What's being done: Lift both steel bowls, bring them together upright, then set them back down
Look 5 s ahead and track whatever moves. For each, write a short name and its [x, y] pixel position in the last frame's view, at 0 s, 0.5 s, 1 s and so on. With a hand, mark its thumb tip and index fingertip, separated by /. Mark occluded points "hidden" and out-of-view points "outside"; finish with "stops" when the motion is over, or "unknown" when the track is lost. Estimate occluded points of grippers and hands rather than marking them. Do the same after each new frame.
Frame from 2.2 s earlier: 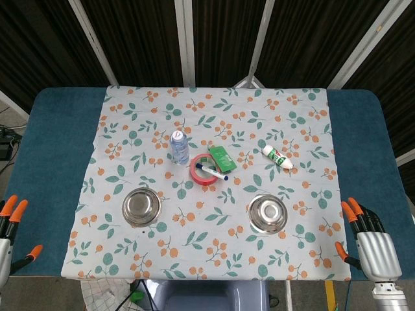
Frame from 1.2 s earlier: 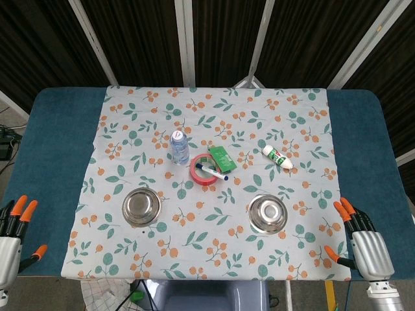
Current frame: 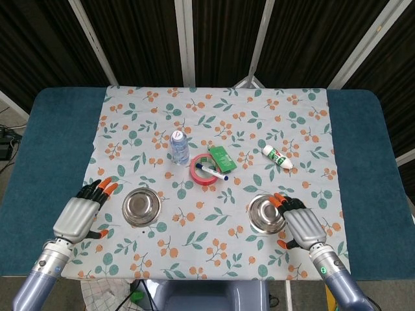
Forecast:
steel bowl: [268, 214] [268, 214] [268, 214] [267, 216] [267, 217] [266, 217] [266, 212] [267, 203] [271, 200] [275, 197] [277, 196]
left robot hand: [107, 231]/[117, 185] [130, 227]/[142, 183] [130, 225]/[142, 180] [128, 223]/[139, 177] [125, 221]/[135, 175] [124, 219]/[133, 173] [124, 220]/[134, 174] [130, 223]/[142, 180] [141, 228]/[155, 187] [140, 225]/[153, 185] [140, 224]/[152, 187]
right robot hand: [278, 241]/[270, 198] [264, 232]/[257, 190] [264, 232]/[259, 192] [263, 233]/[259, 196] [263, 233]/[260, 197] [263, 234]/[260, 199] [262, 229]/[259, 194] [263, 221]/[261, 183] [267, 218]/[265, 180] [271, 216]/[270, 177] [273, 215]/[271, 177]

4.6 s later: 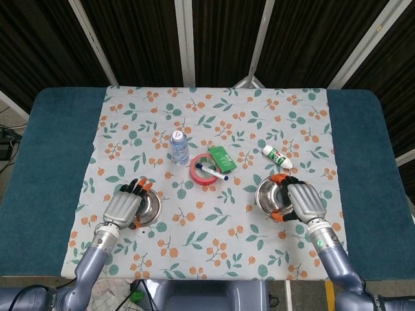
steel bowl: [141, 207] [140, 207] [139, 206] [139, 204] [143, 200] [145, 193] [147, 188] [156, 188] [167, 193] [174, 203] [180, 205]
steel bowl: [276, 196] [277, 196] [278, 196] [279, 196] [277, 193] [269, 188] [258, 185] [246, 190] [227, 191] [211, 198] [202, 204]
left robot hand: [139, 224]/[152, 184] [141, 224]/[153, 188] [141, 223]/[153, 190] [141, 221]/[152, 189] [145, 219]/[154, 184] [149, 216]/[155, 176] [151, 212]/[153, 170] [162, 213]/[160, 170] [172, 220]/[170, 176] [180, 230]/[178, 187] [188, 231]/[184, 190]
right robot hand: [272, 215]/[270, 177] [273, 215]/[272, 177] [274, 214]/[273, 177] [275, 214]/[274, 175] [272, 211]/[273, 173] [265, 206]/[266, 166] [256, 203]/[255, 161] [244, 210]/[241, 165] [225, 212]/[222, 165] [211, 220]/[206, 171] [200, 228]/[195, 179]

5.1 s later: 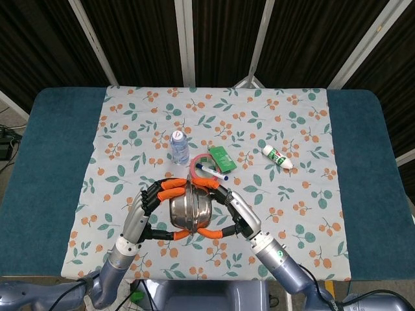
steel bowl: [182, 205] [164, 199] [155, 194] [167, 200] [179, 210] [176, 213] [163, 204] [179, 213] [185, 216] [165, 201] [148, 192]
steel bowl: [201, 205] [220, 195] [231, 192] [218, 199] [203, 209] [204, 209] [219, 198] [209, 208] [205, 214] [222, 203] [244, 199]
left robot hand: [189, 231]/[185, 190] [172, 225]/[167, 184] [161, 220]/[158, 179] [173, 226]/[171, 186] [185, 234]/[182, 194] [183, 238]/[180, 201] [169, 229]/[165, 190] [183, 238]/[183, 200] [189, 242]/[187, 203] [168, 225]/[167, 189] [150, 214]/[157, 178]
right robot hand: [198, 230]/[193, 181] [219, 218]/[215, 170] [231, 214]/[226, 166] [219, 220]/[213, 172] [201, 232]/[195, 184] [203, 232]/[195, 184] [219, 221]/[213, 171] [209, 231]/[201, 181] [204, 237]/[195, 187] [220, 225]/[214, 178] [246, 220]/[235, 180]

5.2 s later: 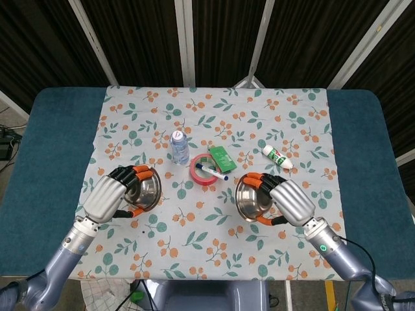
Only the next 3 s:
steel bowl: [142, 189] [133, 201] [134, 209] [139, 211] [142, 213] stops
steel bowl: [254, 197] [254, 213] [259, 213] [268, 212] [269, 216] stops
left robot hand: [143, 209]/[152, 173] [135, 221]/[145, 185] [135, 227]/[147, 193] [140, 228]/[153, 193] [141, 230]/[156, 191] [139, 230]/[154, 189] [108, 236]/[117, 190]
right robot hand: [257, 218]/[244, 180] [260, 232]/[242, 198] [264, 230]/[246, 198] [274, 228]/[255, 197] [275, 233]/[256, 201] [276, 236]/[258, 200] [283, 232]/[273, 190]

